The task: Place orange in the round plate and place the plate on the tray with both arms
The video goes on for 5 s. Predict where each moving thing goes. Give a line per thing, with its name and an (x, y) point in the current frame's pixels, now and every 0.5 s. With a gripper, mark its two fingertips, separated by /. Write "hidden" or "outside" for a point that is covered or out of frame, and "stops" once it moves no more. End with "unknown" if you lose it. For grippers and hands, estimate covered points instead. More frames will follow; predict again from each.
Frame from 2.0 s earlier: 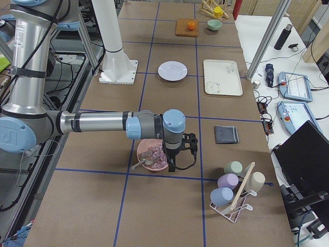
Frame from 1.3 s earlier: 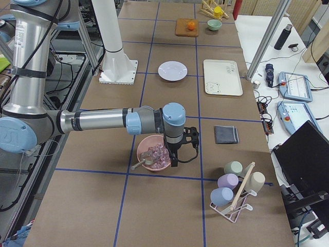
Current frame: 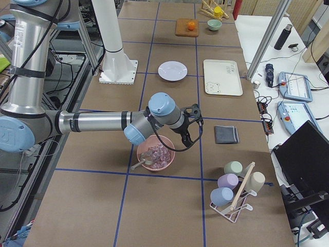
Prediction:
orange: (191, 25) (191, 25) (191, 25) (191, 25) (191, 25) (192, 25) (194, 22) (197, 20) (195, 29) hidden hidden
robot's left gripper: outside outside/(192, 3) (194, 10)/(192, 14) (193, 16)/(192, 20) (193, 21)/(191, 25) (192, 24)/(190, 28) (192, 25)/(190, 29) (197, 20)/(196, 23) (196, 30)/(196, 33) (185, 50)/(185, 55) (177, 66)/(178, 71)
robot's right gripper: (186, 126)/(191, 143) (189, 112)/(189, 127) (187, 110)/(186, 122) (186, 109)/(185, 121) (186, 110)/(185, 122) (186, 111)/(185, 123) (186, 111)/(185, 123) (186, 109)/(185, 121) (186, 98)/(187, 109) (183, 81)/(186, 91) (178, 77)/(182, 87)

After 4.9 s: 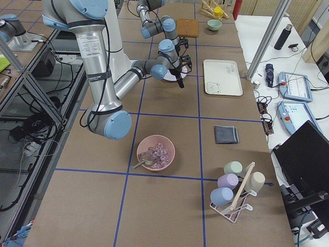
robot's left gripper: (179, 63)/(180, 68) (174, 68)/(174, 74) (176, 62)/(176, 69) (193, 36)/(191, 42) (205, 6)/(201, 12) outside outside outside stops
robot's right gripper: (179, 78)/(183, 87) (177, 77)/(181, 86) (177, 78)/(180, 87) (178, 78)/(181, 88) (175, 75)/(175, 85) (173, 69)/(169, 80) (169, 67)/(164, 77) (163, 68)/(157, 78) (164, 70)/(159, 79) (168, 71)/(164, 77) (169, 72)/(165, 78)

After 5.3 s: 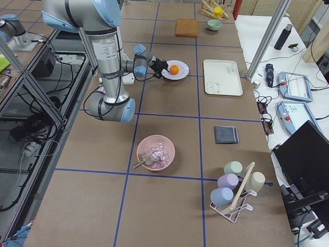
orange: (174, 69) (175, 69) (175, 69) (176, 67) (178, 66) (181, 65) (188, 63) (197, 61) (206, 61) (217, 66) (229, 70)
round white plate: (175, 70) (175, 69) (176, 69) (177, 67) (178, 66) (179, 65) (185, 63) (193, 61) (202, 60) (213, 65) (224, 69)
robot's right gripper: (169, 73)/(165, 78) (169, 73)/(165, 78) (168, 75)/(166, 78) (170, 72)/(168, 74) (172, 68)/(171, 69) (173, 65)/(173, 66) (175, 62)/(174, 62) (182, 57)/(181, 58) (197, 61)/(196, 61) (212, 64)/(211, 64) (217, 67)/(217, 68)

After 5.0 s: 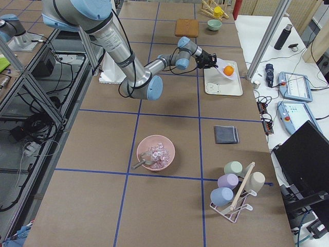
robot's right gripper: (217, 67)/(217, 68) (218, 70)/(218, 70) (216, 68)/(213, 71) (206, 65)/(198, 75) (207, 65)/(200, 74) (209, 78)/(206, 90) (208, 110)/(210, 124) (196, 148)/(200, 165) (185, 160)/(190, 178) (180, 164)/(185, 182) (180, 161)/(184, 180)

